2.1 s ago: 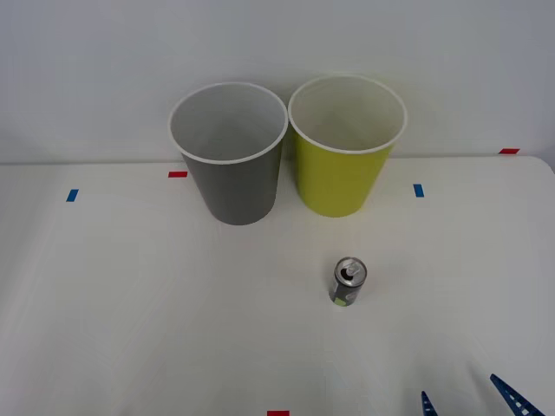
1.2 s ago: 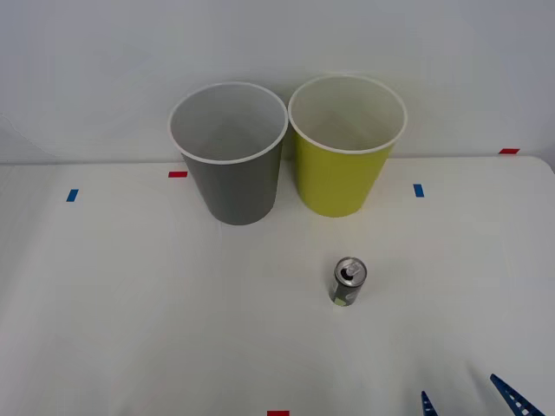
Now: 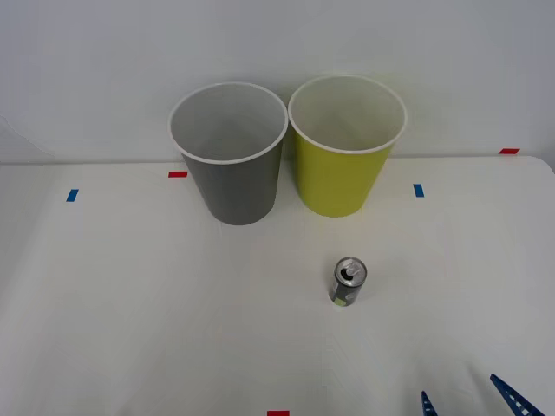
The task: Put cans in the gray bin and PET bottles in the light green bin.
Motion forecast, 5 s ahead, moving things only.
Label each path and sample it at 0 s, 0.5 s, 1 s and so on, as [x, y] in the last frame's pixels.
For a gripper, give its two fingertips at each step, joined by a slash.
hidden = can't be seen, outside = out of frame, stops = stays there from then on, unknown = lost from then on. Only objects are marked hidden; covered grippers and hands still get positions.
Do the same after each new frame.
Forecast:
small open drink can: [348, 282] [348, 282] [348, 282] [348, 282] [348, 282] [348, 282] [348, 282] [348, 282] [350, 281] [358, 277] [358, 280]
robot's right gripper: [427, 394]/[491, 378] [427, 394]/[491, 378] [426, 394]/[490, 378] [409, 389]/[472, 370] [373, 361]/[432, 339] [348, 323]/[403, 303] [338, 299]/[391, 281] [332, 279]/[384, 262] [329, 275]/[379, 259] [342, 267]/[363, 260] [350, 265]/[354, 264]

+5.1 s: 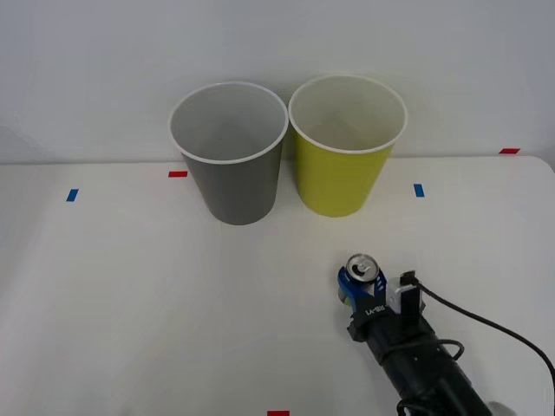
small open drink can: [358, 280] [349, 249] [339, 218] [325, 174] [289, 123] [243, 82] [227, 74] [221, 72] [215, 67] hidden hidden
robot's right gripper: [349, 265]/[353, 263] [348, 249]/[352, 248] [332, 208]/[336, 206] [310, 153]/[314, 151] [271, 100]/[276, 98] [216, 60]/[221, 58] [206, 53]/[210, 51] [201, 55]/[205, 53] [197, 48]/[202, 46] [168, 59]/[218, 40] [152, 43]/[213, 18]

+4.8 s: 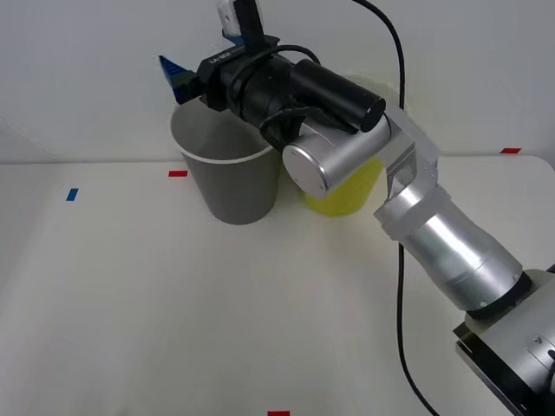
robot's right gripper: [160, 59]/[217, 34] [157, 16]/outside [204, 20]/outside [328, 99]/[392, 72] [436, 145]/[509, 128] [476, 171]/[551, 175] [472, 195]/[547, 193] [480, 284]/[552, 284] [489, 345]/outside [490, 394]/outside [486, 413]/outside

